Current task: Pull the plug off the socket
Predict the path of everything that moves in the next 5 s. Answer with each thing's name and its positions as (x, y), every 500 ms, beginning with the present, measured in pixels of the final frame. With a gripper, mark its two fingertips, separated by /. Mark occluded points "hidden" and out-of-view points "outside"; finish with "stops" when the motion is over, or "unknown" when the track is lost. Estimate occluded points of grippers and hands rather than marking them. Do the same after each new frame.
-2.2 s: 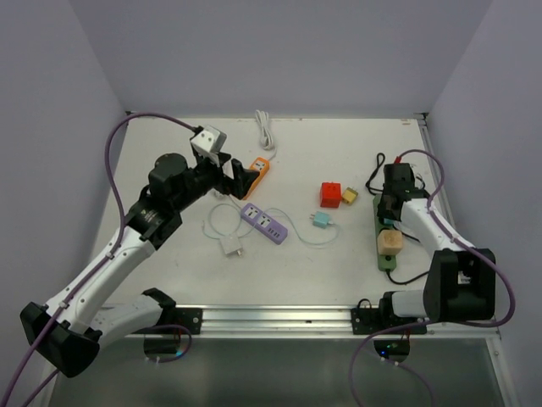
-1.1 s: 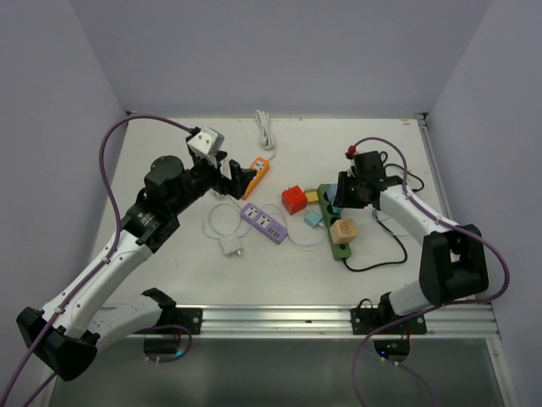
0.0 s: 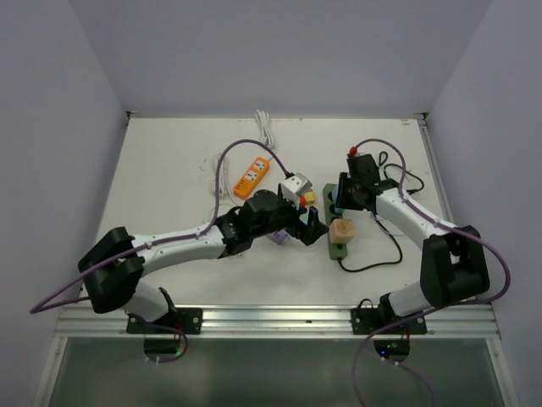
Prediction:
robot's left gripper: (307, 210)/(327, 227) (318, 217)/(341, 231) (321, 216)/(343, 228) (325, 220)/(344, 231) (323, 220)/(342, 231) (324, 220)/(342, 230) (324, 219)/(342, 229) (325, 220)/(342, 229) (326, 222)/(343, 231) (315, 219)/(337, 232) (289, 201)/(308, 212)

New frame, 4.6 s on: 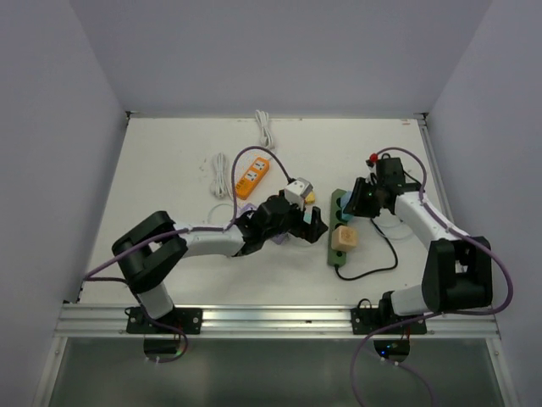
green power strip: (338, 227) (334, 216) (327, 210) (327, 208) (326, 208) (328, 208) (325, 211) (321, 211) (322, 209) (322, 209) (317, 213)
beige cube adapter: (345, 238) (342, 232) (336, 228) (336, 228) (335, 229) (335, 231) (330, 233) (321, 234) (321, 233) (323, 233) (318, 235)
dark teal plug: (348, 213) (344, 204) (339, 197) (340, 196) (340, 197) (341, 198) (339, 202) (336, 204) (337, 203) (336, 202) (332, 205)
light blue charger plug: (348, 199) (345, 189) (340, 183) (340, 181) (341, 182) (342, 183) (342, 187) (341, 190) (343, 188) (341, 188) (337, 191)
robot's left gripper: (305, 214)/(327, 227) (290, 206)/(307, 216) (307, 203)/(322, 211) (325, 209)/(336, 214) (326, 208)/(333, 210) (325, 209)/(332, 211) (324, 211)/(330, 213) (317, 210)/(322, 213) (320, 209)/(325, 211) (319, 210)/(326, 212) (315, 213)/(320, 214)
robot's right gripper: (345, 211)/(352, 213) (343, 199)/(349, 201) (337, 197)/(343, 199) (338, 197)/(343, 199) (339, 196)/(344, 197) (337, 200)/(343, 200) (336, 202)/(343, 202) (334, 205)/(338, 207) (332, 204)/(338, 206) (335, 204)/(341, 205) (333, 206)/(338, 208)

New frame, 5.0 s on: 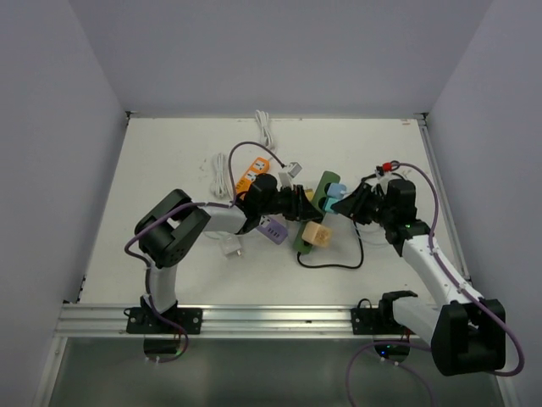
dark teal plug: (332, 205) (336, 201) (335, 203) (334, 204) (336, 205) (338, 206) (337, 205) (332, 206) (337, 207) (345, 218) (339, 232)
light blue charger plug: (337, 191) (340, 187) (340, 188) (339, 189) (341, 190) (342, 191) (341, 190) (332, 188) (327, 185) stops
robot's right gripper: (333, 206)/(338, 208) (333, 203)/(339, 205) (336, 205)/(342, 207) (334, 205)/(339, 207) (331, 203)/(340, 207) (333, 204)/(339, 205) (333, 205)/(339, 206) (329, 203)/(334, 205) (333, 203)/(339, 205) (344, 217)/(350, 219) (339, 217)/(354, 223)

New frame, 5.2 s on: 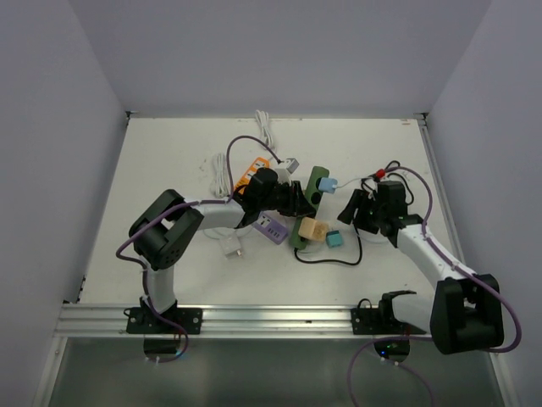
green power strip: (309, 208) (312, 209) (320, 214) (319, 215) (321, 215) (324, 213) (323, 213) (323, 213) (329, 210) (325, 211) (312, 203)
beige cube adapter: (313, 230) (316, 231) (322, 238) (320, 238) (321, 239) (324, 238) (323, 237) (323, 237) (330, 235) (326, 236) (315, 226)
light blue charger plug: (328, 185) (332, 187) (340, 194) (340, 194) (343, 196) (345, 194) (345, 193) (344, 192) (350, 190) (346, 192) (344, 196)
robot's left gripper: (307, 208)/(314, 210) (311, 209)/(317, 211) (318, 215)/(325, 218) (317, 215)/(324, 218) (318, 216)/(323, 219) (319, 214)/(325, 217) (322, 213)/(329, 216) (320, 213)/(326, 215) (327, 209)/(334, 212) (323, 212)/(330, 215) (304, 201)/(310, 202)
robot's right gripper: (339, 217)/(354, 222) (333, 198)/(350, 201) (334, 193)/(347, 198) (338, 195)/(343, 198) (339, 196)/(345, 199) (342, 196)/(347, 198) (345, 194)/(351, 197) (342, 194)/(348, 196) (348, 190)/(355, 192) (345, 193)/(351, 196) (339, 196)/(344, 198)

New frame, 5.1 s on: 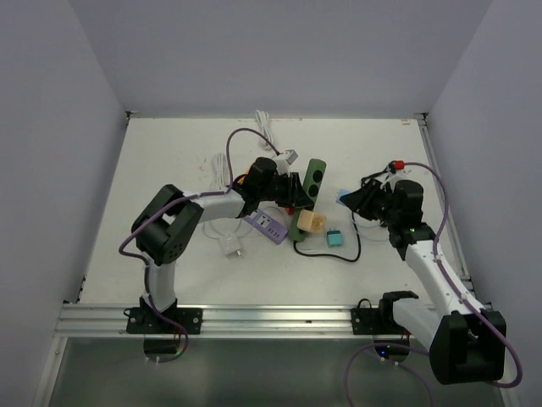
green power strip: (307, 200) (308, 202) (308, 205) (307, 204) (307, 197) (307, 194) (307, 193) (309, 192) (312, 190) (310, 191) (304, 193)
light blue charger plug: (344, 198) (348, 189) (344, 181) stops
robot's right gripper: (343, 197)/(348, 200) (354, 183)/(359, 188) (342, 174)/(349, 181) (339, 174)/(353, 186) (341, 186)/(360, 196) (314, 212)/(335, 211) (308, 219)/(328, 219) (307, 220)/(321, 220) stops

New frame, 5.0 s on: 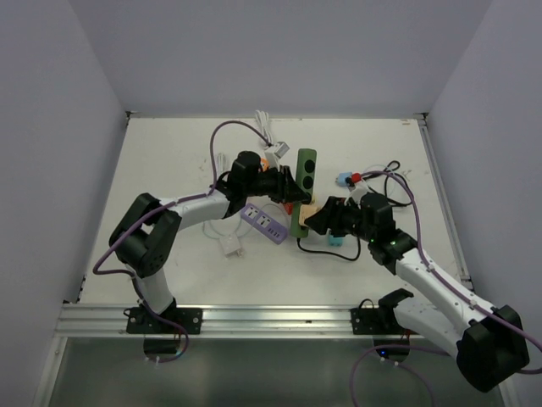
green power strip: (303, 193) (311, 191) (310, 192) (306, 192) (304, 192) (306, 192) (305, 194) (293, 182) (294, 182) (292, 193) (289, 198)
beige cube adapter: (313, 216) (318, 215) (317, 216) (314, 215) (315, 215) (317, 215) (316, 216) (323, 218) (338, 208) (341, 197) (337, 201)
robot's left gripper: (301, 194)/(306, 196) (306, 191)/(314, 193) (306, 193)/(313, 195) (304, 192)/(310, 193) (302, 193)/(307, 194) (303, 194)/(309, 193) (303, 196)/(309, 196) (290, 183)/(296, 183) (293, 184)/(299, 184) (290, 196)/(296, 197) (288, 200)/(293, 201)
robot's right gripper: (307, 220)/(320, 220) (310, 219)/(325, 219) (310, 221)/(325, 221) (308, 218)/(321, 219) (310, 218)/(323, 218) (309, 218)/(323, 217) (310, 220)/(324, 220) (316, 220)/(328, 220) (332, 212)/(346, 217) (333, 195)/(345, 201) (328, 197)/(346, 208)

